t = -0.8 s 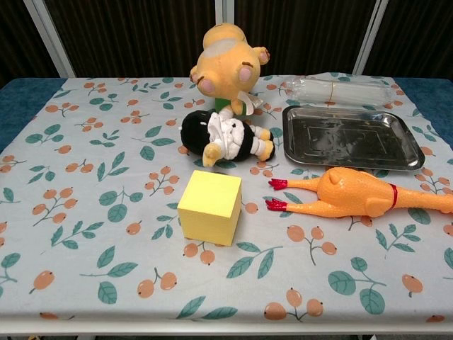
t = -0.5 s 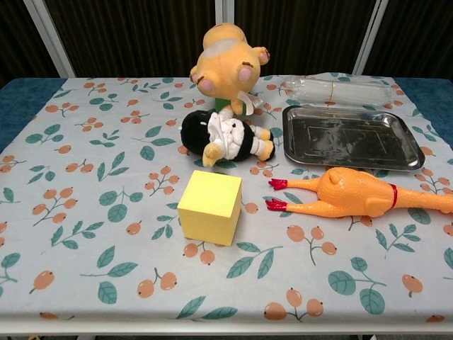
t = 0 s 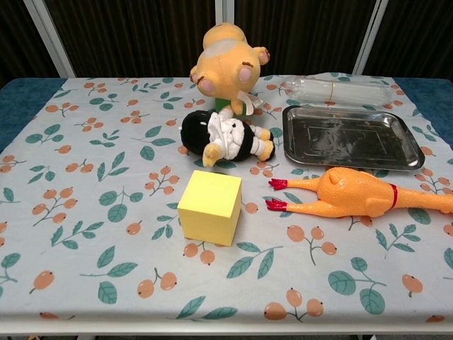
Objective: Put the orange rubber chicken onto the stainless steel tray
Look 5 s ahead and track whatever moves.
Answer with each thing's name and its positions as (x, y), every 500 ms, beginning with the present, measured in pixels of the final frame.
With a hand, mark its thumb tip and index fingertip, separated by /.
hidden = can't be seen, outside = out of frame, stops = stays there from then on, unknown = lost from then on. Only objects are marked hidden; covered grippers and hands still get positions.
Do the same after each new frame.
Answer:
orange rubber chicken: (365, 195) (365, 195) (366, 197) (364, 166) (317, 73) (248, 34) (202, 24) (196, 30) (189, 30) (180, 31) (176, 31)
left robot hand: outside outside outside outside outside outside (141, 28)/(166, 5) (162, 47)/(179, 13) (167, 54)/(178, 21) (163, 60)/(166, 28) (159, 55)/(161, 30)
right robot hand: outside (430, 212)/(413, 180) (409, 212)/(401, 189) (413, 174)/(406, 153) (376, 65)/(378, 39) outside outside outside outside (224, 13)/(217, 1) (224, 16)/(216, 2)

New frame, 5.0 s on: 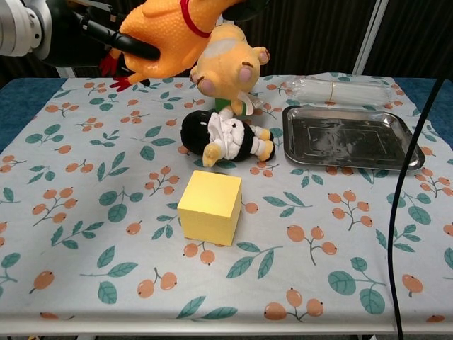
orange rubber chicken: (176, 31) (183, 34) (186, 36) (185, 40) (183, 41) (186, 39) (236, 33) (342, 27) (364, 72) (371, 107) (364, 123)
left robot hand: (159, 55)/(161, 30) (160, 52)/(167, 28) (164, 53)/(171, 28) (166, 55)/(171, 31) (165, 56)/(168, 33) (159, 53)/(164, 31) (126, 53)/(144, 18) (73, 70)/(97, 5) (56, 86)/(77, 21) (47, 100)/(68, 37) (48, 105)/(72, 42)
right robot hand: (224, 16)/(216, 2) (232, 16)/(224, 2) (235, 18)/(224, 2) (233, 24)/(219, 5) (230, 30)/(214, 11) (240, 26)/(228, 8) (296, 20)/(291, 2) (403, 26)/(406, 4) (416, 78)/(419, 56) (414, 117)/(417, 97) (402, 136)/(392, 106)

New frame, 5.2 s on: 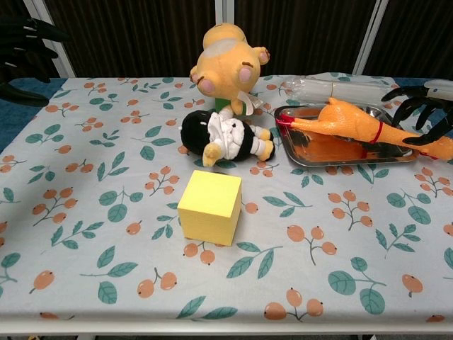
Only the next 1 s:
left robot hand: (48, 102)/(71, 38) (27, 98)/(52, 32) outside
right robot hand: (403, 141)/(382, 100) (433, 132)/(406, 67) outside

